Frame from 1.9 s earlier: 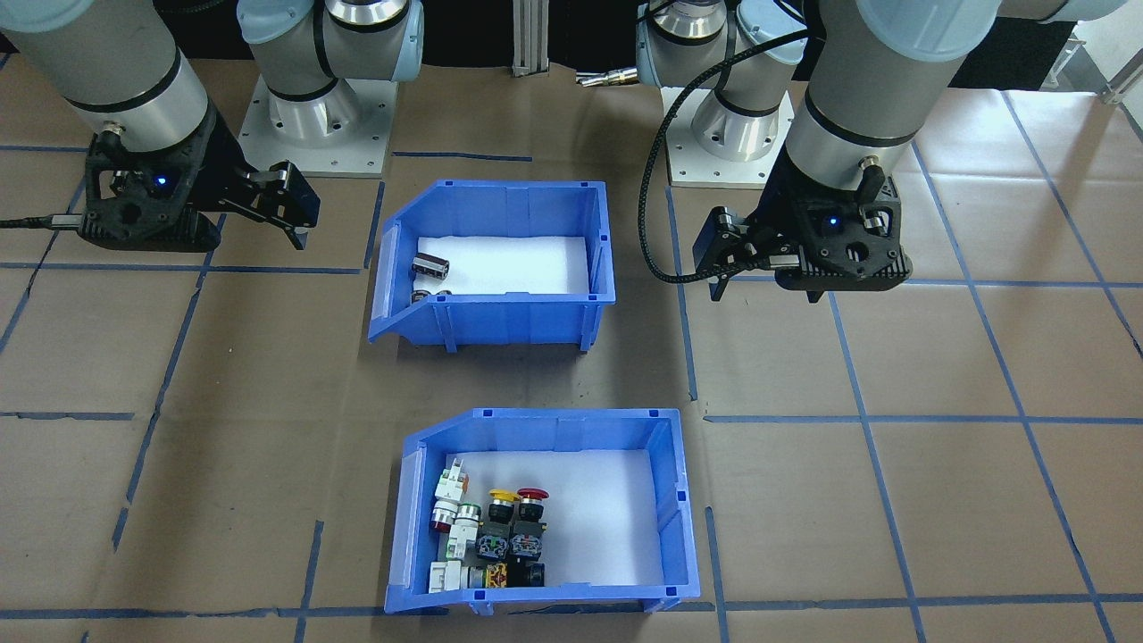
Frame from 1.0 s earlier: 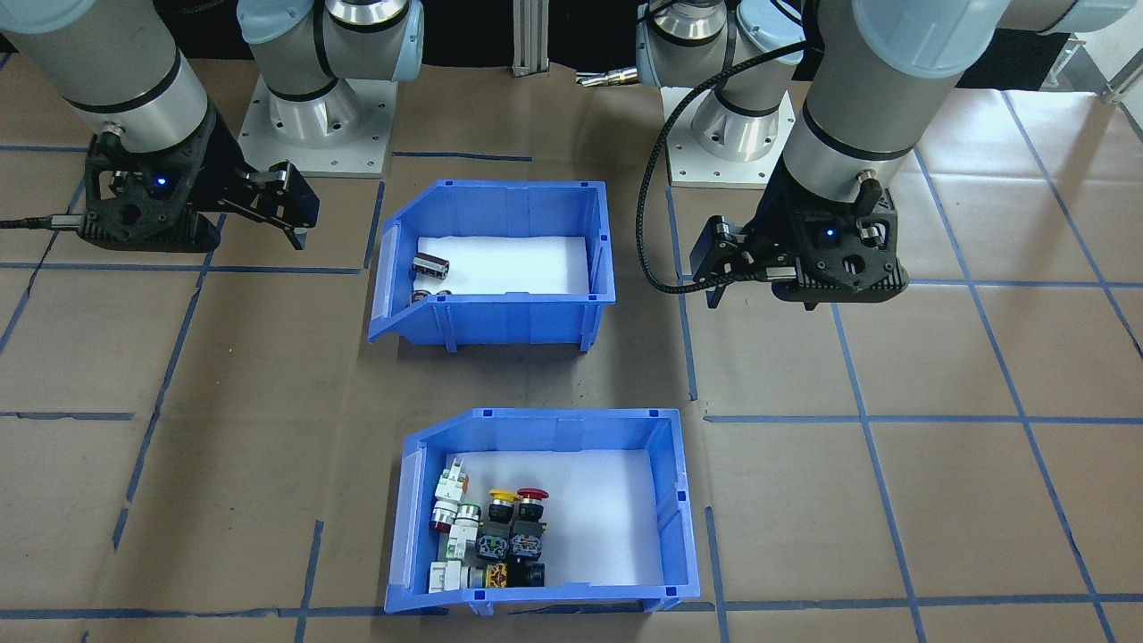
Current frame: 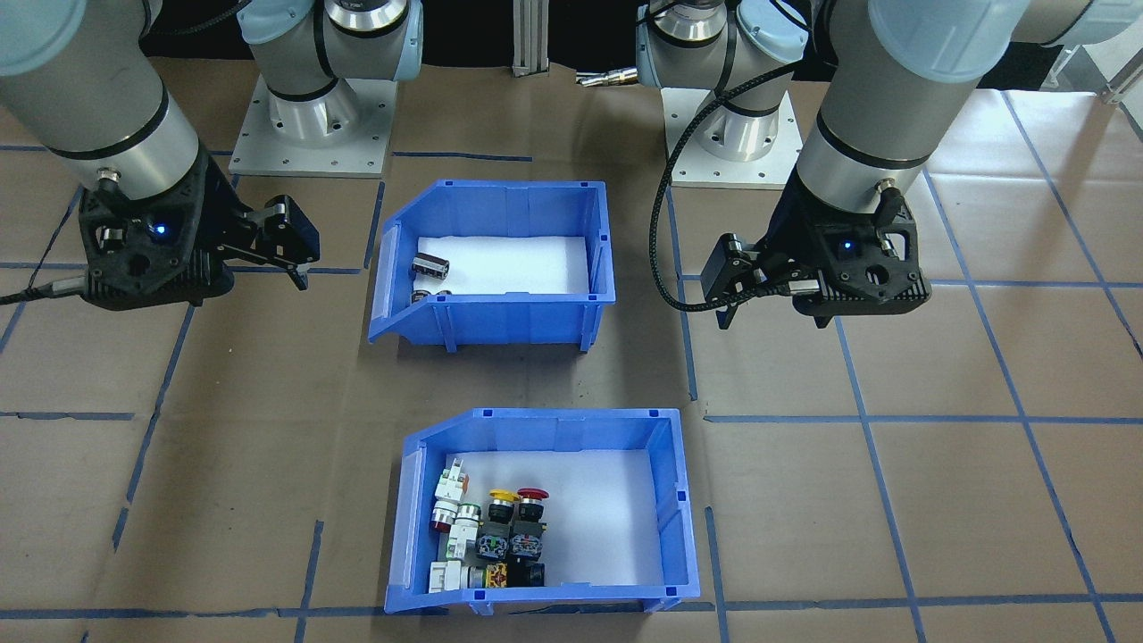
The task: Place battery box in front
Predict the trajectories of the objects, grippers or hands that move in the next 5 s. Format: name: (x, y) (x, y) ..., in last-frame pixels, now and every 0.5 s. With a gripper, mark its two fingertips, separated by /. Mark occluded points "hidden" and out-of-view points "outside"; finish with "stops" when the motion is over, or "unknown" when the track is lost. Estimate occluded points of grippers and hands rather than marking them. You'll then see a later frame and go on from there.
blue bin with dark batteries: (497, 264) (497, 264) (497, 264) (497, 264) (497, 264) (496, 264) (494, 264) (495, 265) (524, 275) (554, 285) (553, 340)
blue bin with push buttons: (543, 509) (543, 509) (543, 509) (543, 509) (543, 509) (543, 512) (542, 517) (533, 522) (417, 525) (301, 527) (223, 492)
left gripper: (193, 295)/(302, 288) (267, 351)/(342, 340) (341, 407)/(382, 392) (430, 437)/(453, 411) (522, 460)/(532, 421) (562, 469)/(565, 431) (561, 468)/(564, 441) (552, 466)/(554, 450) (422, 460)/(428, 445) (292, 454)/(302, 440) (214, 416)/(221, 403)
right gripper: (723, 327)/(823, 327) (701, 298)/(773, 283) (678, 269)/(722, 238) (635, 237)/(663, 207) (586, 204)/(602, 180) (557, 193)/(566, 174) (543, 201)/(549, 185) (531, 208)/(535, 195) (546, 219)/(549, 206) (560, 229)/(564, 217) (556, 283)/(560, 270)

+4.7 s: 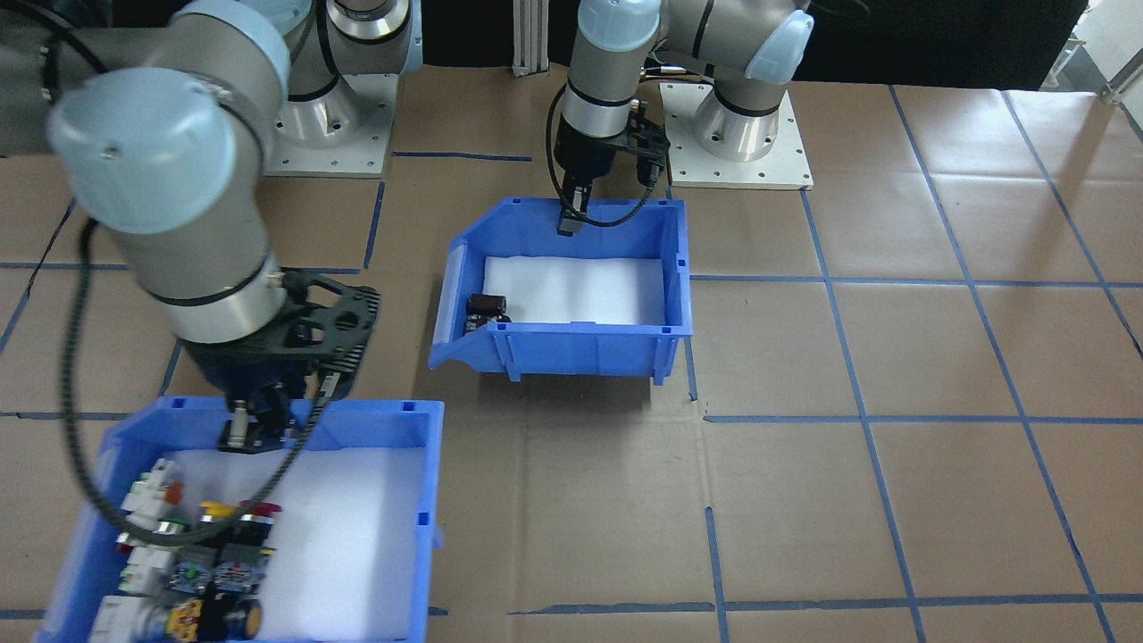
blue bin with dark batteries: (566, 289) (544, 377) (522, 465) (509, 512) (505, 517) stops
blue bin with push buttons: (252, 529) (202, 466) (152, 403) (137, 364) (159, 348) (201, 318) (261, 290) (326, 280) (390, 270) (436, 281) (452, 286)
left gripper: (238, 452)/(248, 438) (197, 390)/(201, 377) (156, 329)/(154, 317) (147, 291)/(141, 281) (170, 276)/(161, 267) (213, 249)/(203, 241) (275, 225)/(266, 218) (342, 217)/(334, 209) (408, 209)/(401, 200) (454, 221)/(450, 212) (466, 232)/(461, 222)
right gripper: (566, 234)/(570, 221) (549, 318)/(553, 305) (532, 403)/(535, 389) (526, 439)/(531, 422) (530, 428)/(541, 404) (580, 362)/(606, 333) (647, 289)/(695, 262) (692, 257)/(762, 241) (738, 225)/(830, 221) (749, 222)/(842, 214) (737, 220)/(829, 215)

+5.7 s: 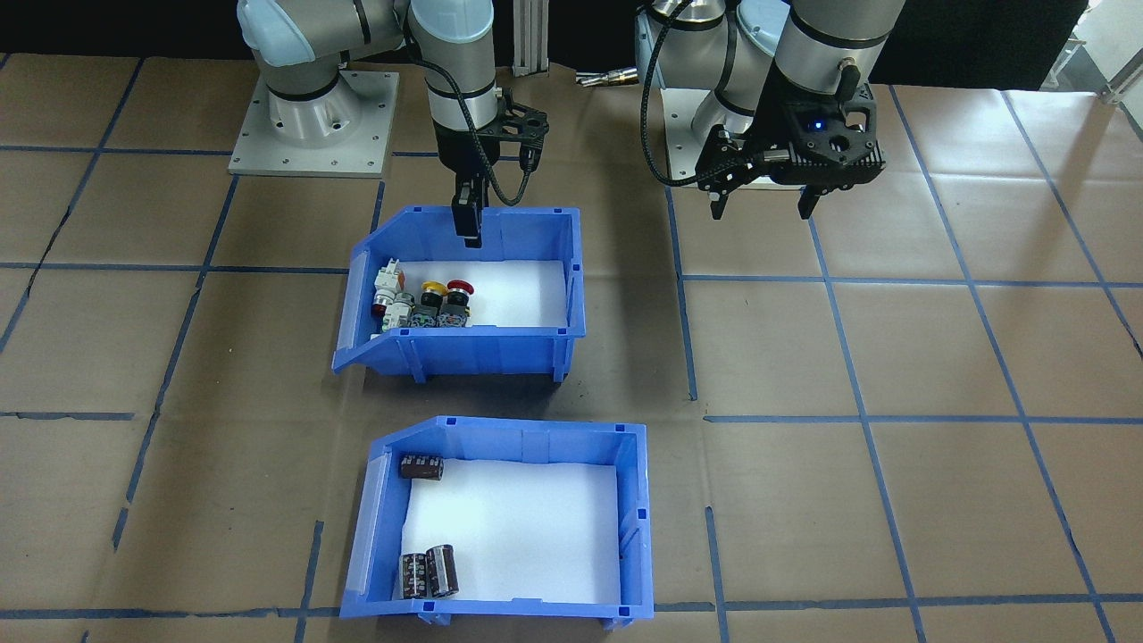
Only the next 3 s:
left gripper: (473, 246)/(468, 234) (441, 230)/(429, 210) (366, 231)/(386, 218) (286, 233)/(343, 229) (206, 235)/(300, 241) (200, 236)/(300, 244) (209, 237)/(308, 246)
right gripper: (716, 218)/(805, 218) (715, 220)/(804, 220) (714, 224)/(803, 223) (713, 229)/(803, 227) (713, 233)/(802, 232) (713, 237)/(802, 236) (714, 241)/(802, 241)

